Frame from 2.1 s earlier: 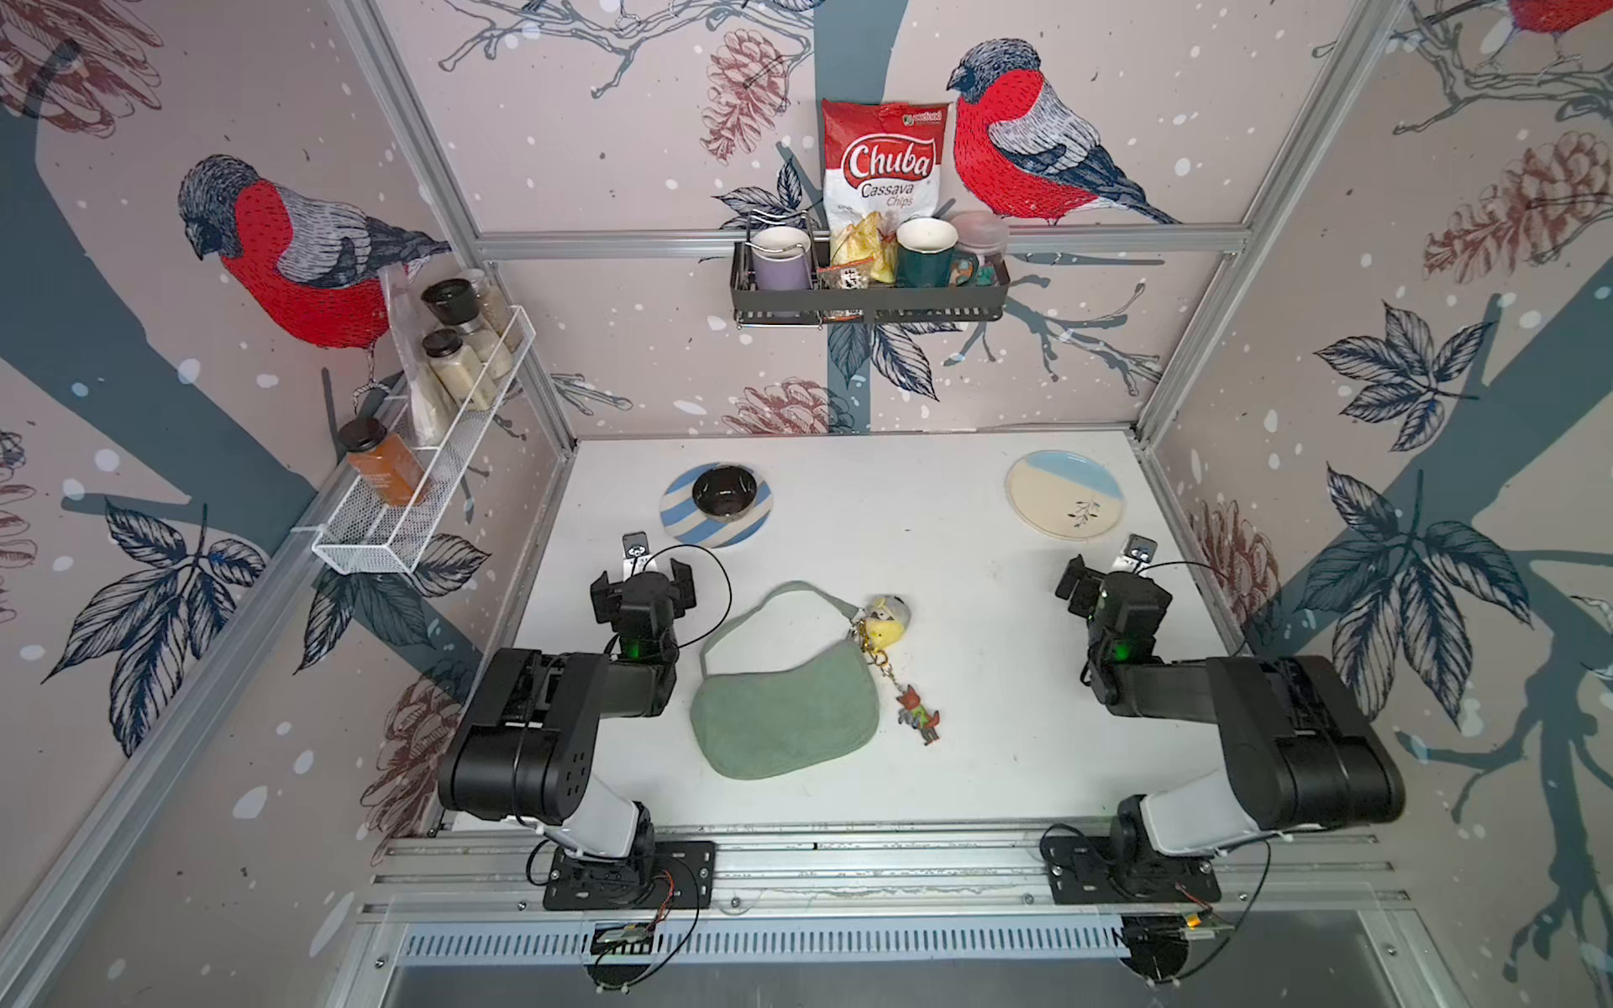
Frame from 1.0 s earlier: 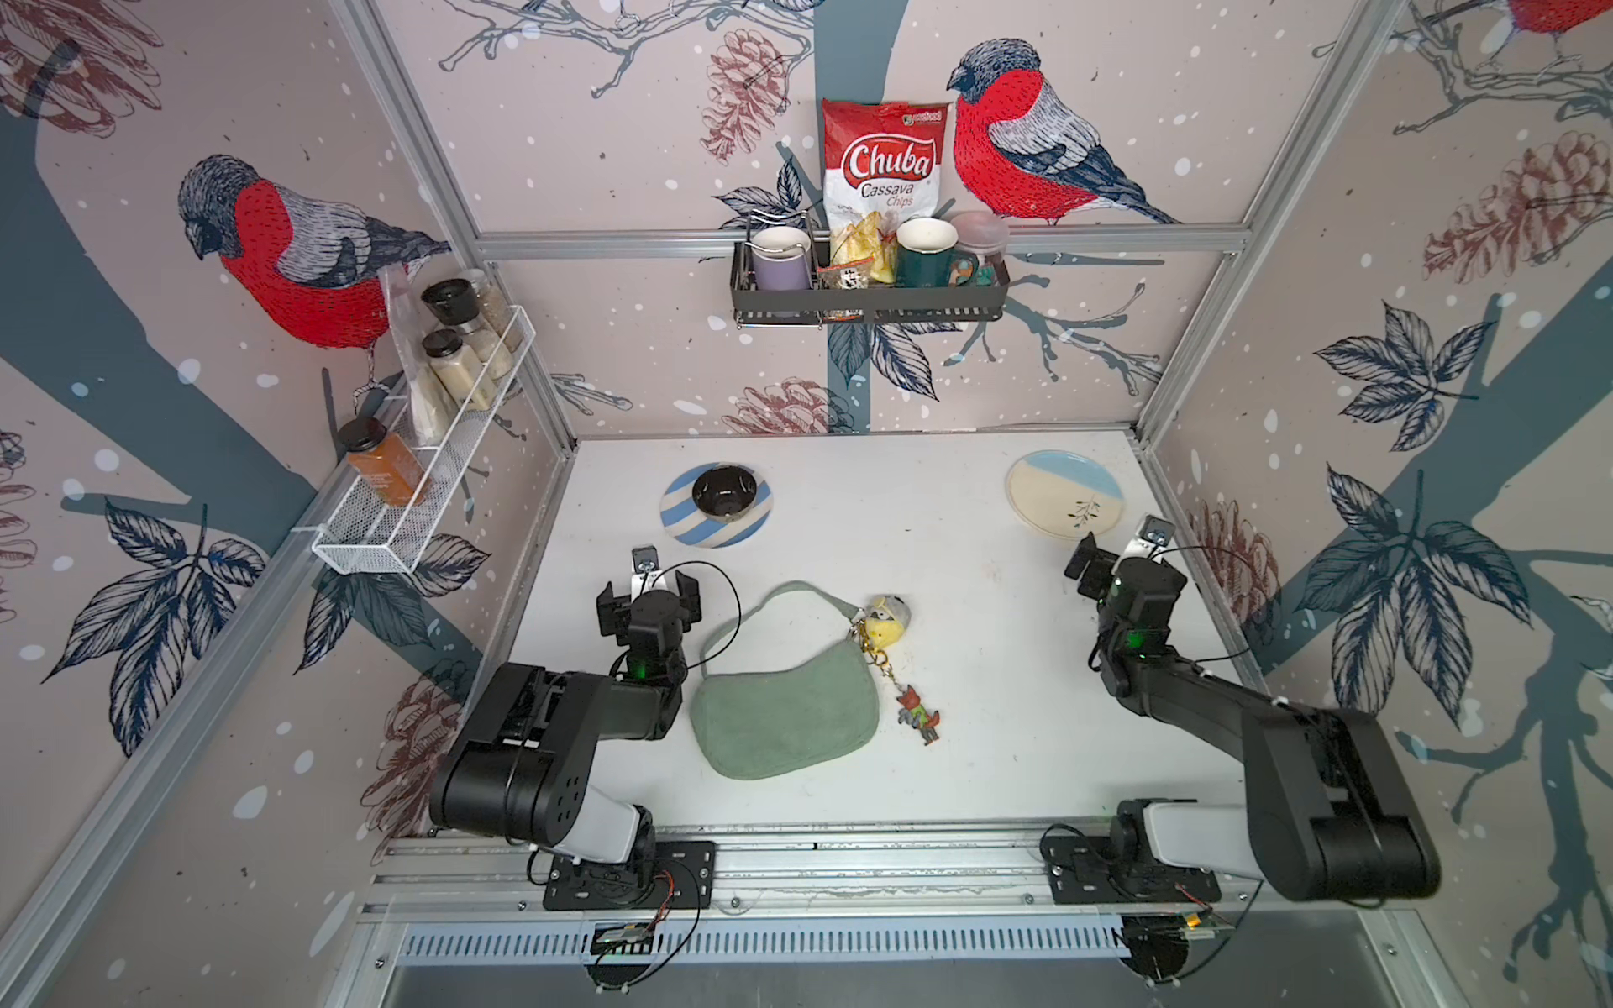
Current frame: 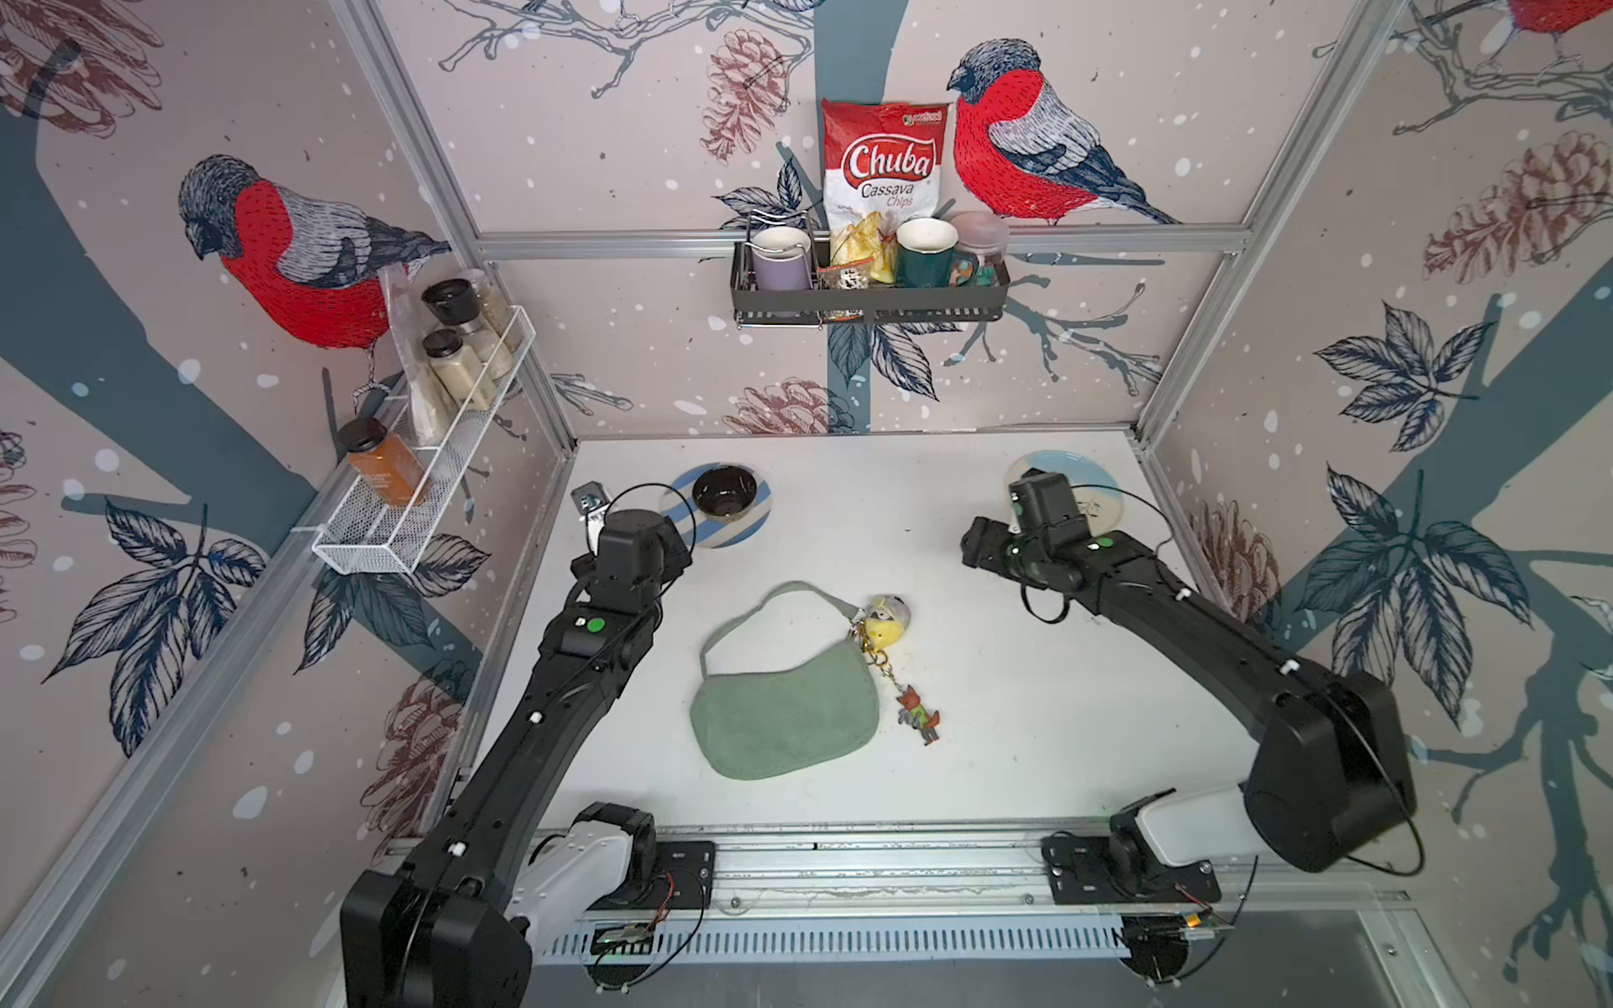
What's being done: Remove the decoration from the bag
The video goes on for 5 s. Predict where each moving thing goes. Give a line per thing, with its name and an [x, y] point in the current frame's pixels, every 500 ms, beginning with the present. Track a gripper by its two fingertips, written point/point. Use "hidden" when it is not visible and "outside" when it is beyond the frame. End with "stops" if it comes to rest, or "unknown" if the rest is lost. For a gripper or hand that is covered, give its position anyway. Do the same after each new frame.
green shoulder bag: [784, 701] [784, 701] [781, 706] [781, 706] [781, 706] [781, 706] [780, 704] [780, 702] [787, 689] [798, 677] [811, 673]
yellow plush keychain: [882, 622] [882, 622] [910, 602] [939, 601] [933, 605] [935, 605] [922, 609] [902, 615] [882, 633] [877, 655] [885, 671]
small colorful figure keychain: [912, 708] [912, 708] [912, 708] [912, 708] [912, 708] [912, 708] [912, 708] [912, 707] [898, 693] [887, 683] hidden
robot's left gripper: [606, 553]/[663, 526] [758, 595]/[812, 598] [793, 614]/[838, 610] [816, 618]/[853, 614] [852, 628]/[883, 628] [849, 637]/[868, 642] [861, 631]/[864, 632] [856, 616]/[858, 618] [867, 616]/[868, 619] stops
robot's right gripper: [964, 542]/[1008, 557] [891, 605]/[935, 611] [916, 593]/[920, 594] [944, 595]/[981, 594] [917, 595]/[936, 592] [916, 590]/[935, 589] [919, 593]/[937, 593] [913, 600]/[931, 598] [897, 597]/[913, 589] [886, 650]/[894, 633] [874, 644]/[881, 625]

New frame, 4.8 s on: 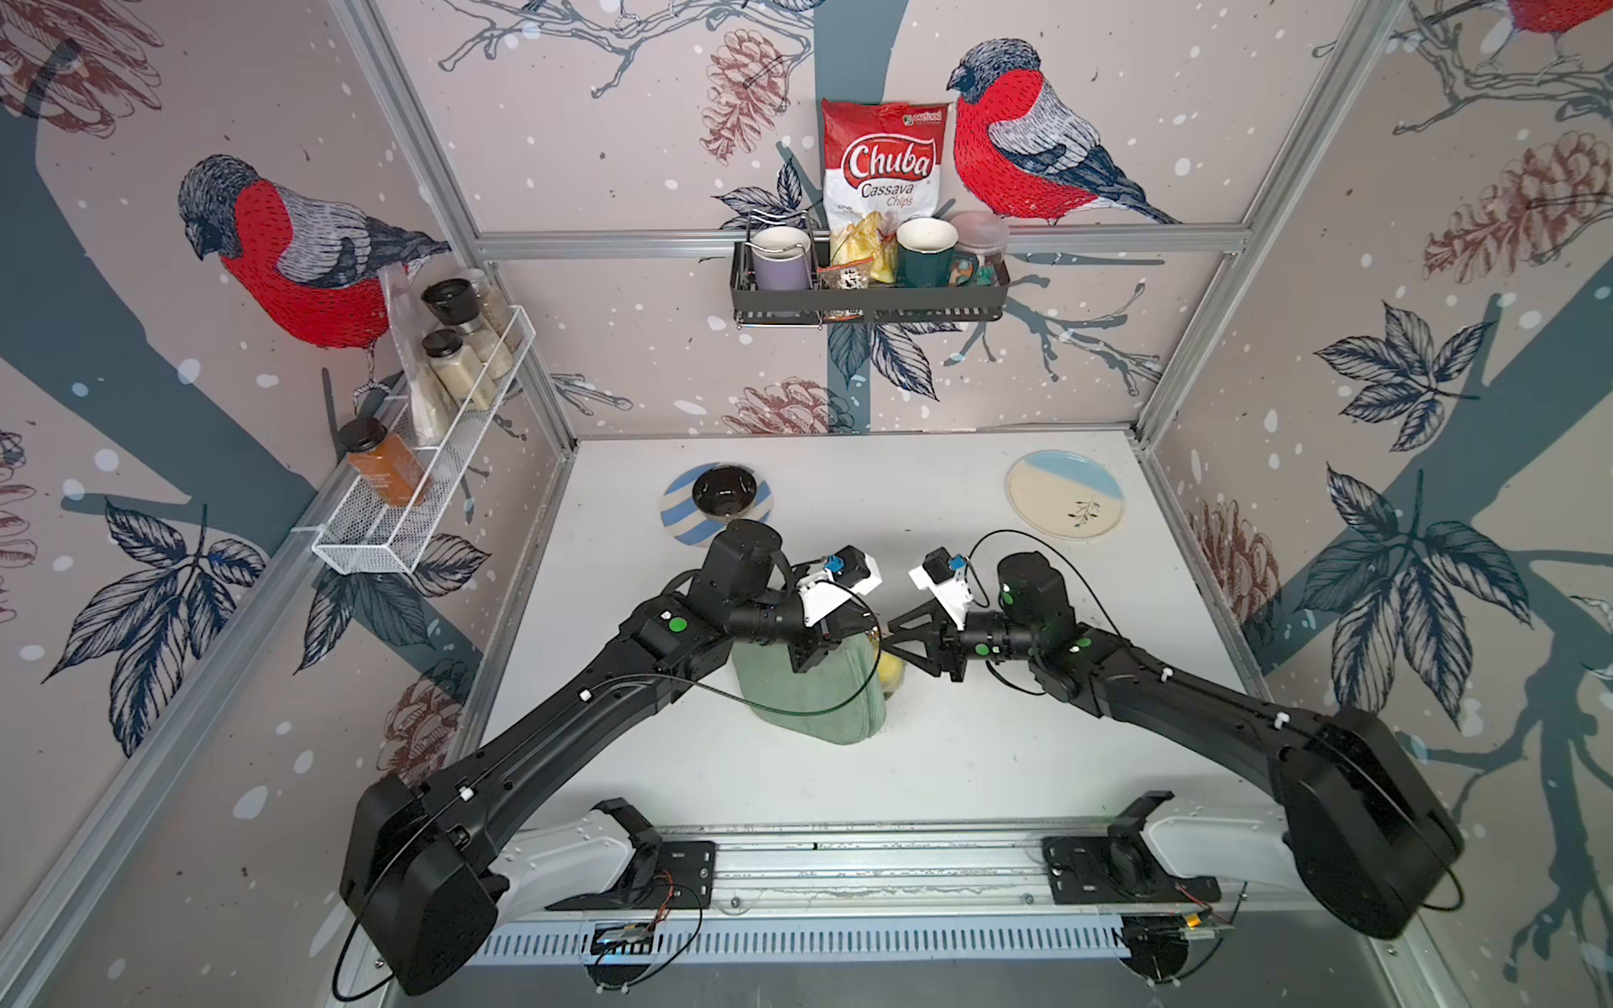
yellow plush keychain: [885, 670] [885, 671] [886, 672] [887, 673] [891, 660] [898, 654] [909, 652] [918, 648] [916, 648] stops
robot's right gripper: [882, 645]/[889, 629] [866, 650]/[873, 628] [874, 655]/[881, 630] [878, 658]/[884, 632] [869, 647]/[869, 644] [898, 615]/[899, 613] [907, 612]/[908, 610] [907, 618]/[908, 616] [907, 624]/[908, 622] stops

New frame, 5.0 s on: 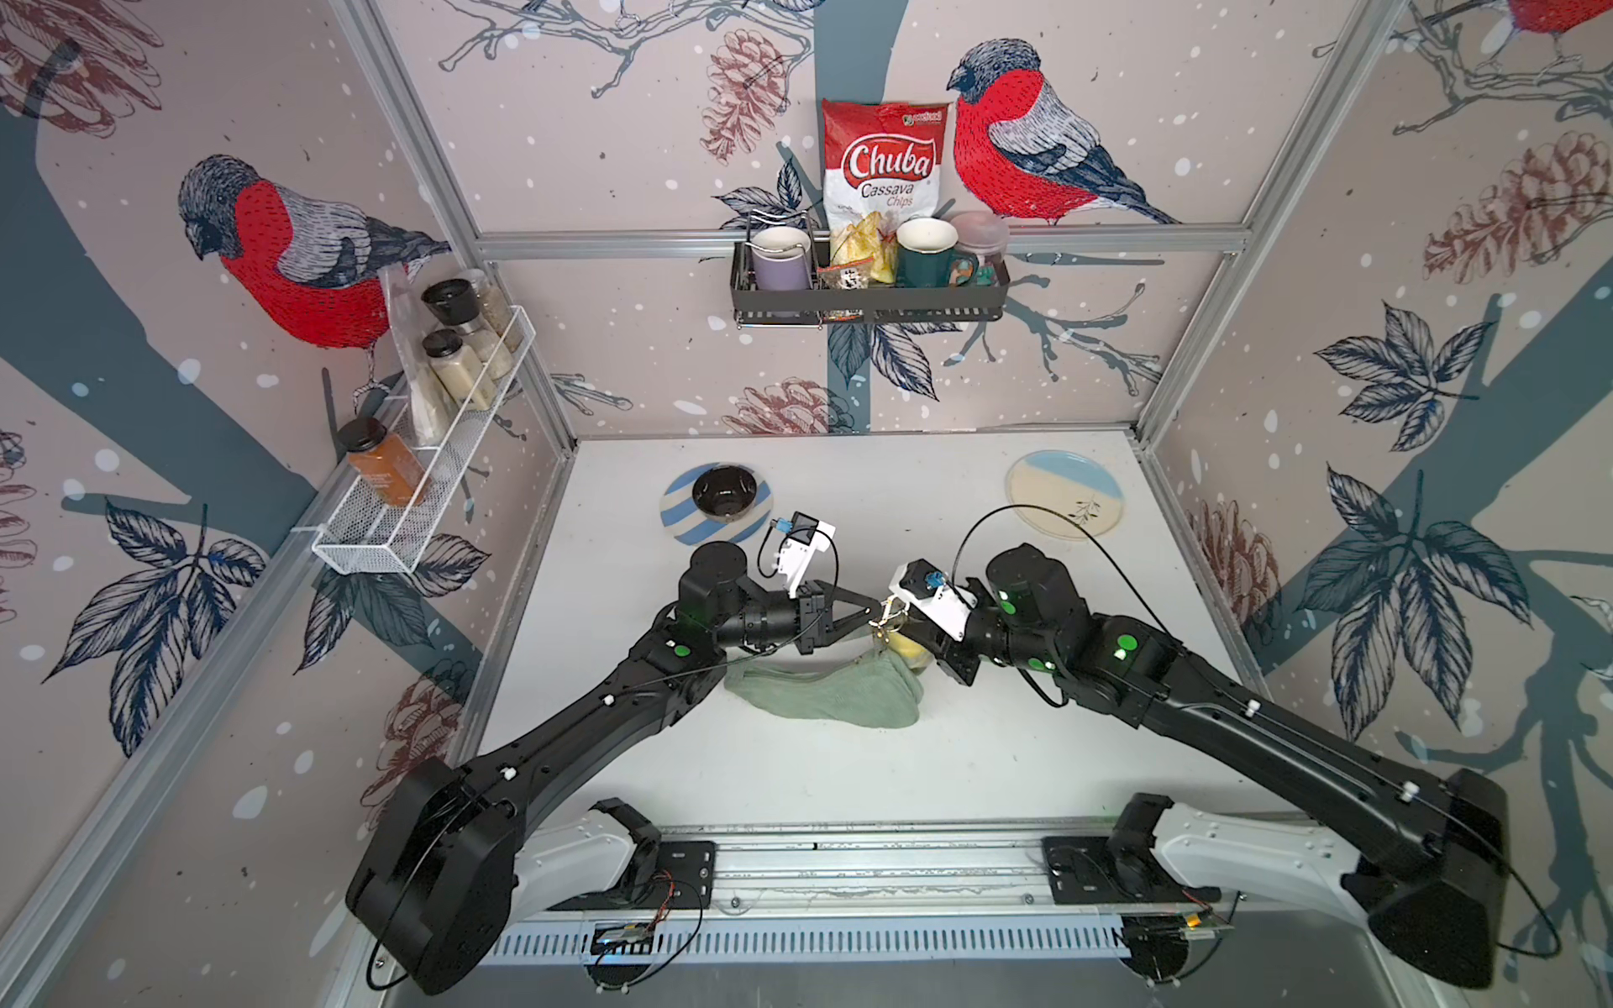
green shoulder bag: [827, 685] [812, 685] [797, 685] [794, 693] stops
yellow plush keychain: [905, 645] [905, 651] [905, 657] [905, 675] [906, 697] [907, 718] [906, 707] [904, 696] [902, 685] [909, 669] [912, 674]
robot's left gripper: [878, 607]/[879, 608] [886, 607]/[887, 608] [882, 622]/[884, 623] [881, 632]/[883, 634] [879, 662]/[880, 664] [880, 670]/[881, 672] [884, 672]/[884, 674] [881, 656]/[884, 664] [867, 644]/[878, 659] [855, 622]/[872, 638] [876, 623]/[884, 636]
robot's right gripper: [898, 629]/[905, 613] [926, 626]/[942, 601] [929, 650]/[951, 611] [905, 654]/[923, 608] [901, 685]/[903, 655] [889, 701]/[888, 669] [888, 688]/[888, 677] [886, 675]/[886, 671] [891, 662]/[892, 658] stops

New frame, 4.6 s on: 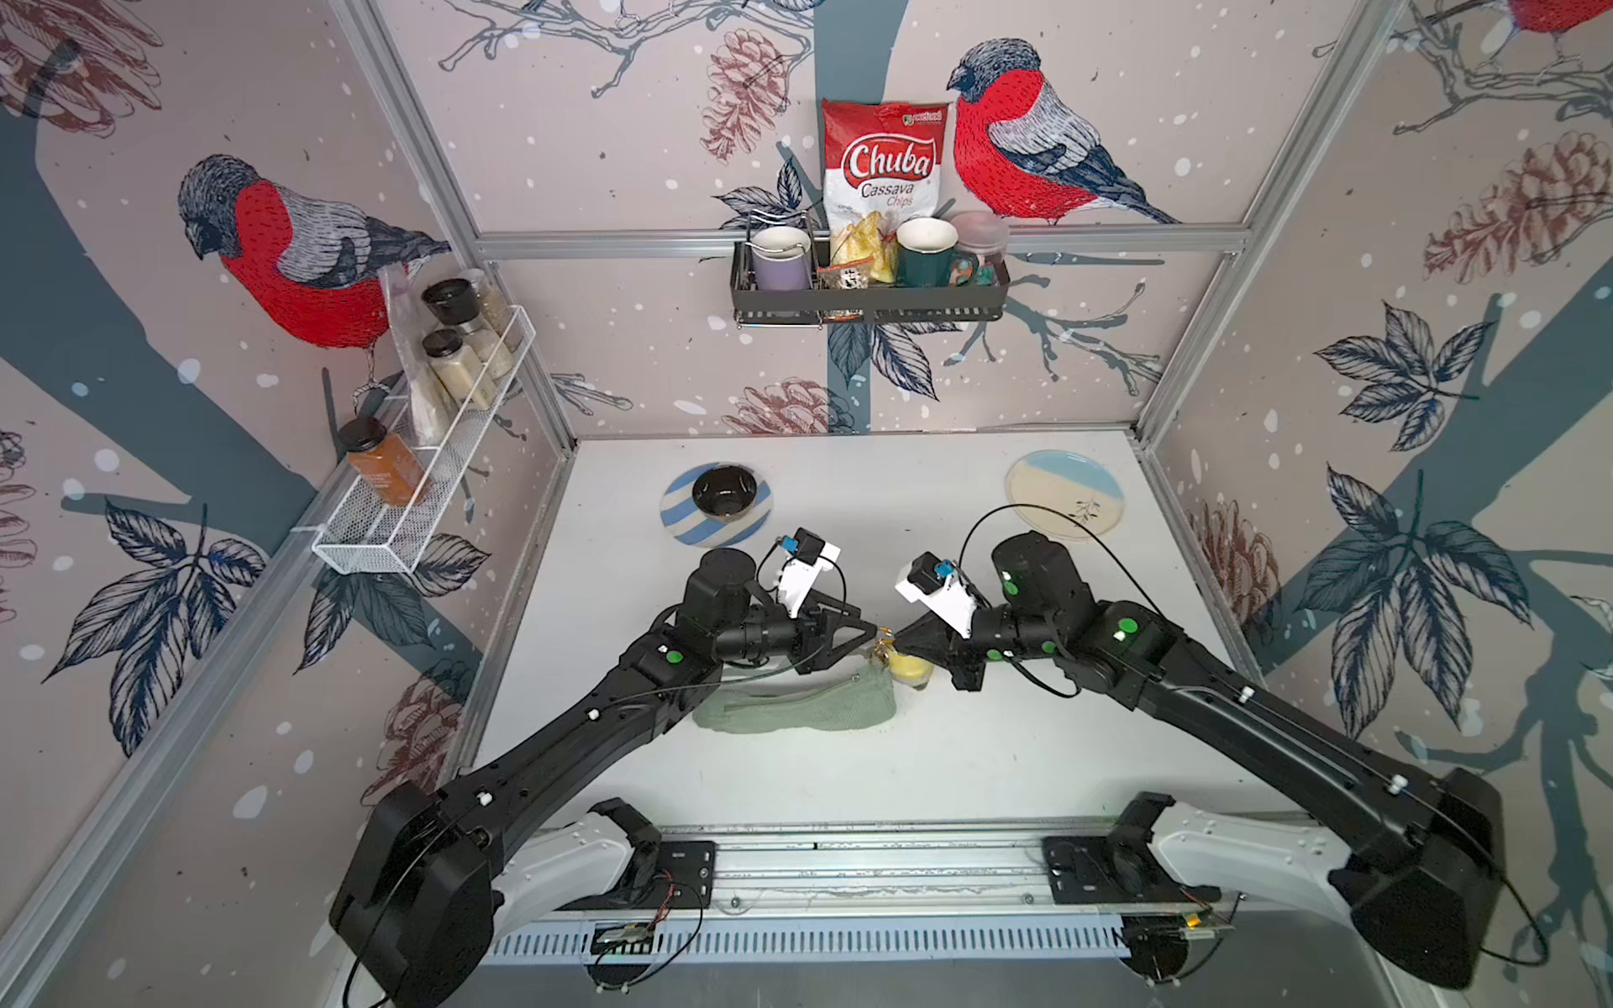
yellow plush keychain: [910, 665] [913, 676] [916, 687] [917, 690] [920, 698] [915, 673] [915, 681] [911, 699] [904, 711] [900, 702] [898, 688]
robot's left gripper: [860, 615]/[874, 629] [873, 629]/[881, 644] [877, 654]/[882, 668] [883, 657]/[883, 659] [878, 655]/[879, 657] [887, 643]/[887, 646] [885, 648]/[885, 650] [881, 652]/[881, 655] [878, 659]/[879, 661] [869, 651]/[869, 654] [873, 626]/[874, 628]
robot's right gripper: [896, 645]/[897, 642] [897, 656]/[898, 653] [897, 662]/[898, 659] [897, 666]/[898, 663] [910, 646]/[926, 621] [897, 632]/[901, 633] [895, 643]/[896, 646] [895, 655]/[898, 659] [881, 672]/[883, 674] [874, 668]/[876, 670] [879, 650]/[881, 651]

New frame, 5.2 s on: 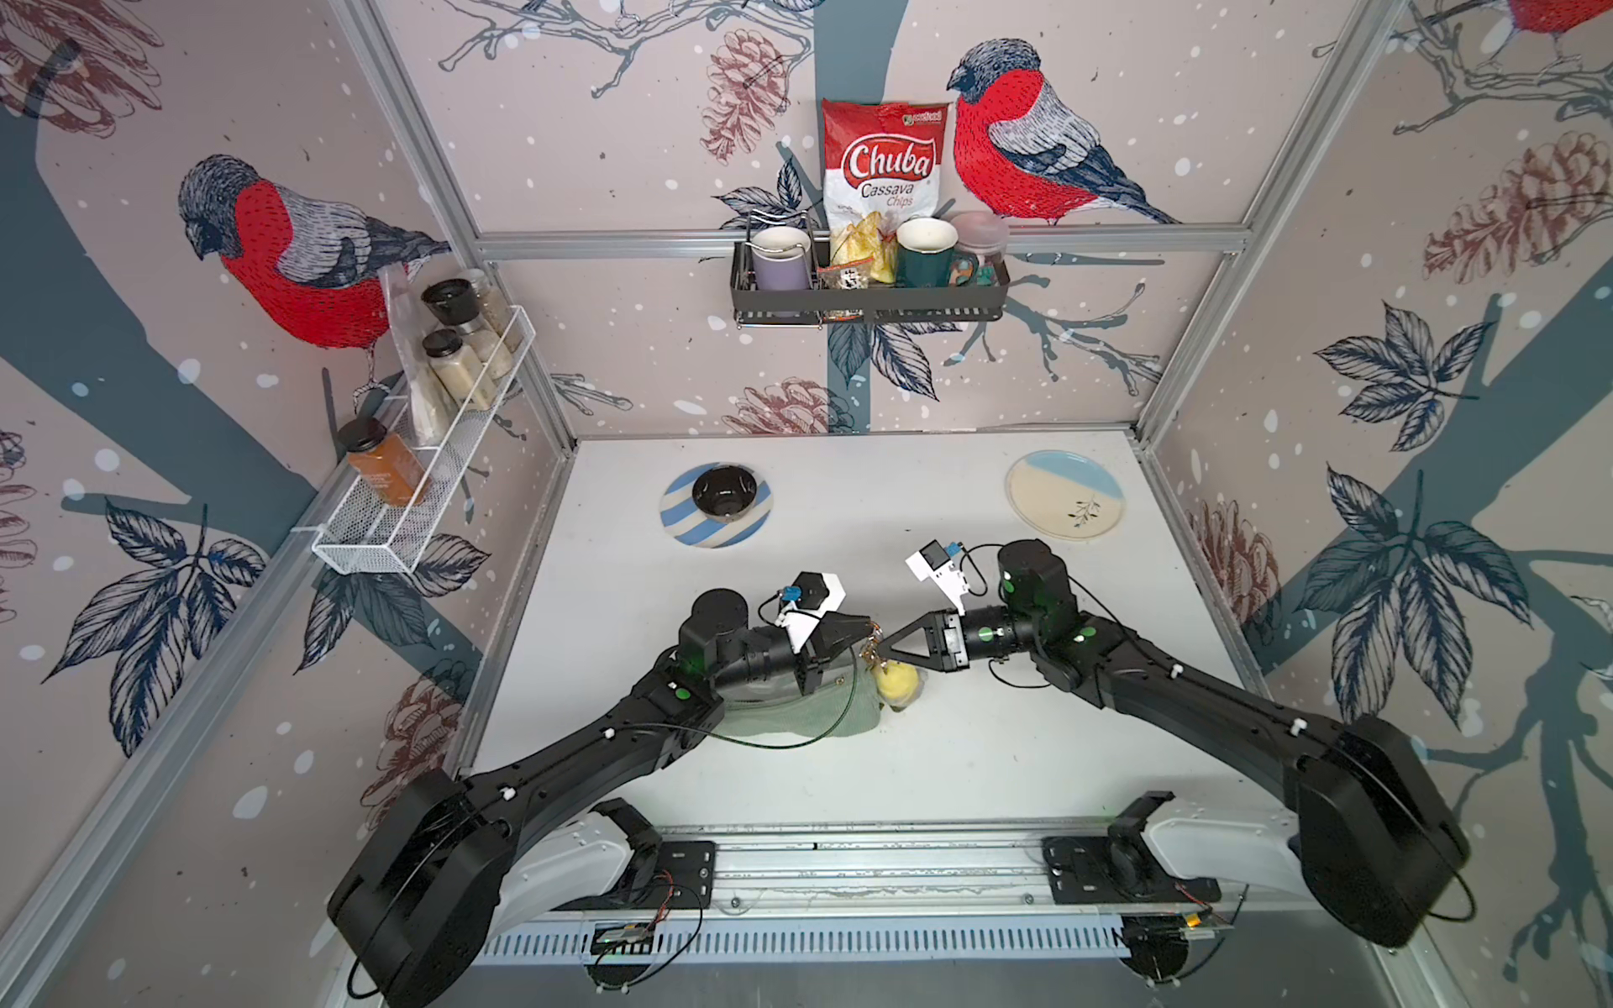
green shoulder bag: [794, 701] [812, 722] [831, 743] [843, 755] [847, 753] [847, 748] [859, 743] [829, 640] [821, 646] [812, 652] [805, 656]
yellow plush keychain: [897, 683] [918, 694] [938, 704] [951, 712] [953, 716] [955, 723] [960, 706] [948, 698] stops
small colorful figure keychain: hidden hidden hidden hidden [927, 711] [925, 716] [932, 708] [907, 645] stops
robot's left gripper: [868, 621]/[870, 623] [842, 590]/[854, 607] [873, 642]/[892, 674] [902, 643]/[918, 674] [874, 631]/[889, 649] [766, 694]/[807, 698] [814, 715]/[818, 716] [793, 602]/[795, 602] [819, 607]/[840, 609] [897, 625]/[911, 628] [890, 631]/[903, 622]
robot's right gripper: [880, 651]/[881, 651] [903, 667]/[905, 665] [949, 666]/[950, 664] [955, 687]/[956, 685] [953, 678]/[955, 676] [935, 687]/[937, 686] [934, 674]/[936, 673] [927, 663]/[929, 663] [920, 652]/[921, 651] stops

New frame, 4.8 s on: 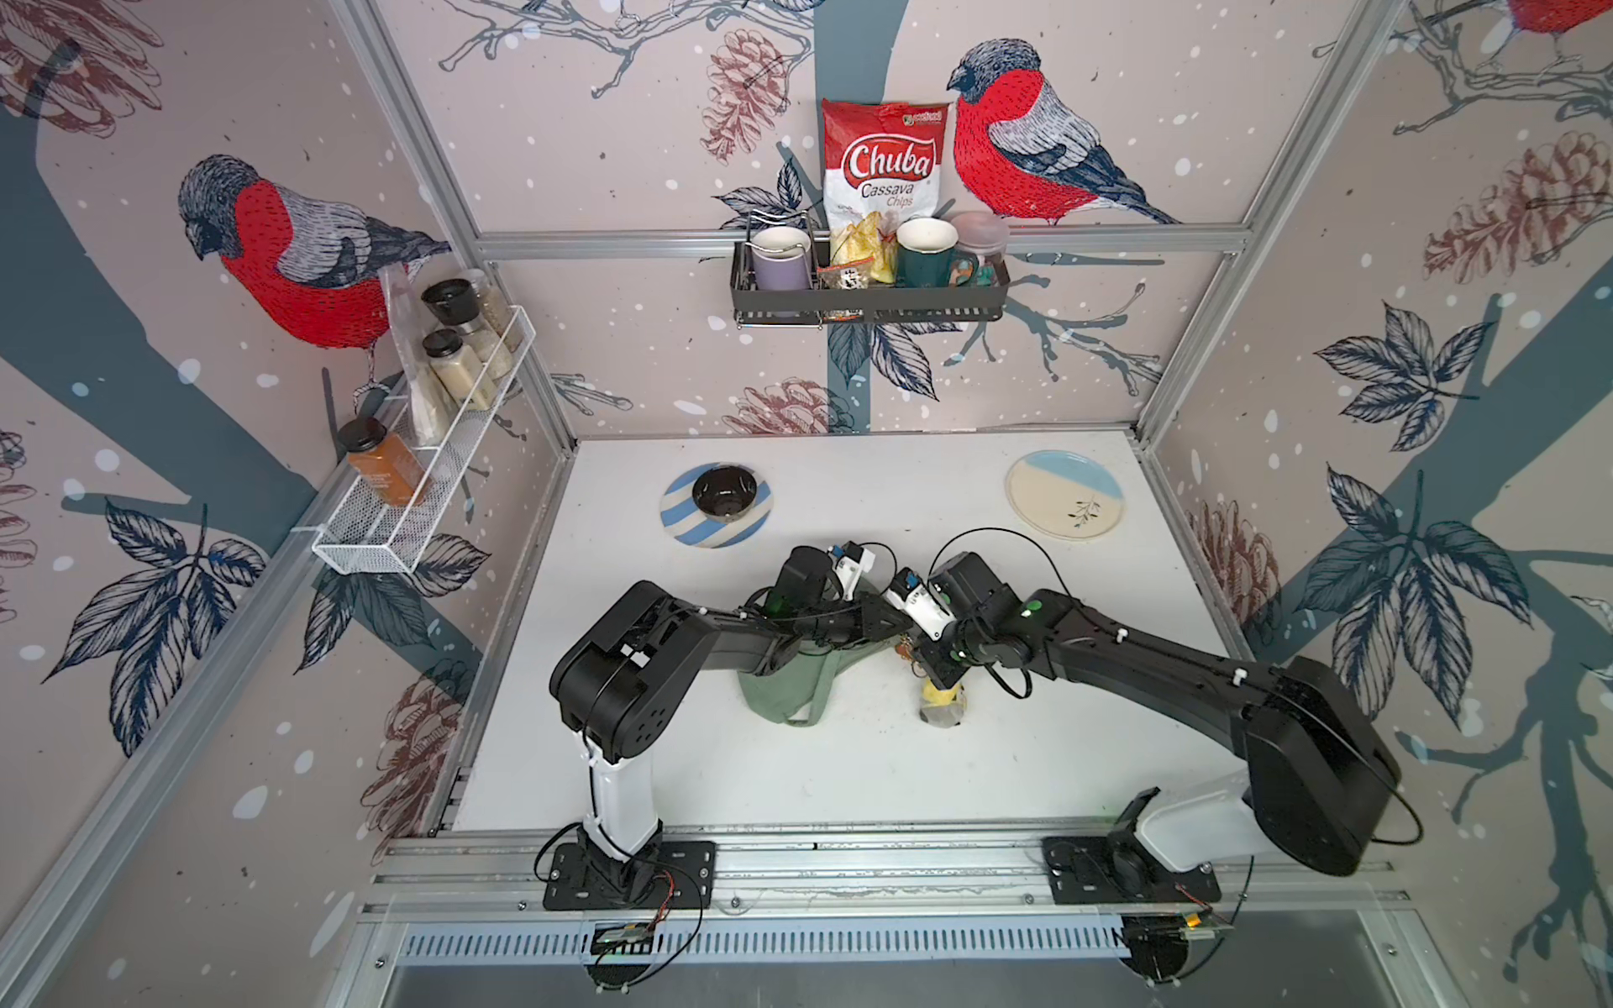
robot's right gripper: [916, 655]/[917, 654] [920, 640]/[922, 638] [913, 644]/[914, 642] [913, 644]/[915, 642] [929, 637]/[954, 620] [916, 649]/[937, 639] stops

